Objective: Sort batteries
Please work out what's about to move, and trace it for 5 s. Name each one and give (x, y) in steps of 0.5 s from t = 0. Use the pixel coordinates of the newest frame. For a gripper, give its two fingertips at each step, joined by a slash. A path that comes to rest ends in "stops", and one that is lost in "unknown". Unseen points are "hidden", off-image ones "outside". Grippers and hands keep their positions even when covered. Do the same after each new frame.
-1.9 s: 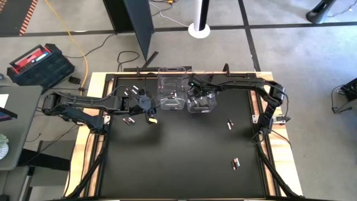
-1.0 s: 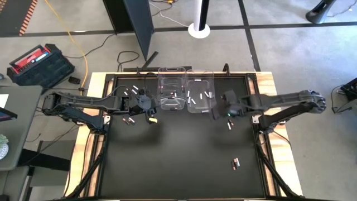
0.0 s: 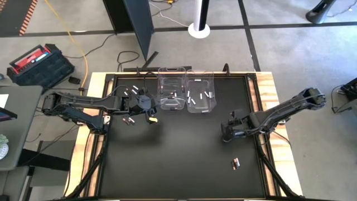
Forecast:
white battery: hidden hidden (229, 126) (229, 126) (228, 126) (226, 126) (222, 128) (213, 125) (204, 113) (196, 103) (189, 95)
right gripper: (226, 124)/(233, 122) (226, 125)/(233, 123) (227, 127)/(232, 125) (227, 127)/(231, 126) (227, 127)/(230, 126) (224, 127)/(227, 126) (220, 129)/(224, 128) (212, 127)/(216, 125) (202, 115)/(206, 114) (194, 103)/(197, 103) (187, 95)/(191, 95)

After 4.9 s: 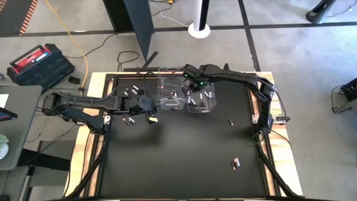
right gripper: (187, 94)/(191, 94) (187, 97)/(190, 98) (187, 99)/(190, 100) (186, 99)/(191, 100) (185, 100)/(191, 101) (185, 99)/(191, 100) (197, 105)/(203, 105) (212, 113)/(217, 113) (222, 119)/(228, 118) (226, 122)/(232, 120) (228, 124)/(234, 121)

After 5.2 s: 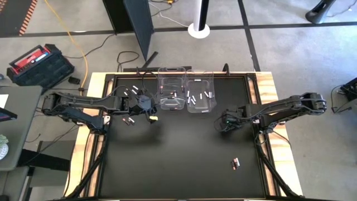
black and copper battery: hidden hidden hidden (213, 105) (193, 98) (174, 94) (169, 99) stops
left gripper: (150, 123)/(154, 122) (150, 123)/(154, 122) (150, 123)/(154, 122) (150, 123)/(154, 122) (150, 123)/(154, 122) (147, 122)/(151, 121) (141, 121)/(145, 120) stops
right gripper: (228, 124)/(234, 121) (229, 123)/(233, 121) (227, 122)/(231, 119) (218, 113)/(221, 111) (192, 99)/(195, 97) (173, 95)/(175, 93) (168, 100)/(170, 98) (167, 100)/(171, 98) (167, 98)/(172, 96) (180, 93)/(185, 90) (202, 110)/(208, 107)

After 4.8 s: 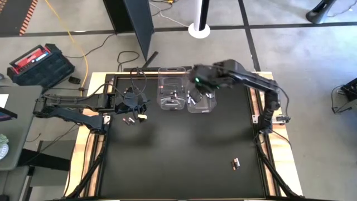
right gripper: (195, 103)/(200, 100) (217, 124)/(223, 121) (221, 137)/(228, 135) (226, 151)/(232, 148) (230, 164)/(237, 161) (230, 165)/(236, 162) stops

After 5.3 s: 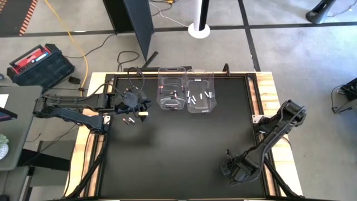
left gripper: (141, 121)/(144, 120) (141, 121)/(144, 120) (139, 122)/(143, 121) (138, 123)/(142, 121) (136, 123)/(140, 122) (136, 118)/(140, 117) (137, 113)/(140, 111) (137, 109)/(141, 107) stops
right gripper: (231, 166)/(235, 164) (228, 164)/(231, 162) (216, 154)/(220, 152) (205, 144)/(209, 143) (194, 135)/(197, 133) (184, 122)/(187, 120) (175, 109)/(177, 107) (167, 99)/(169, 97) (166, 99)/(171, 96) (178, 101)/(184, 98) (206, 121)/(212, 118)

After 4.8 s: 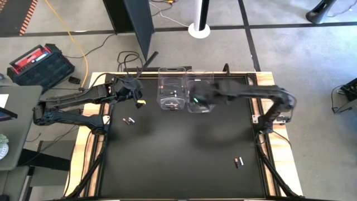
black and copper battery: (237, 163) (237, 163) hidden hidden hidden hidden hidden hidden hidden hidden (170, 102)
right gripper: (194, 107)/(200, 104) (223, 142)/(229, 140) (227, 150)/(233, 148) (231, 159)/(237, 157) (234, 164)/(240, 162) (235, 164)/(239, 162) (234, 163)/(237, 162) (228, 161)/(231, 159) (220, 156)/(223, 154) (201, 138)/(204, 136) (175, 109)/(178, 108)

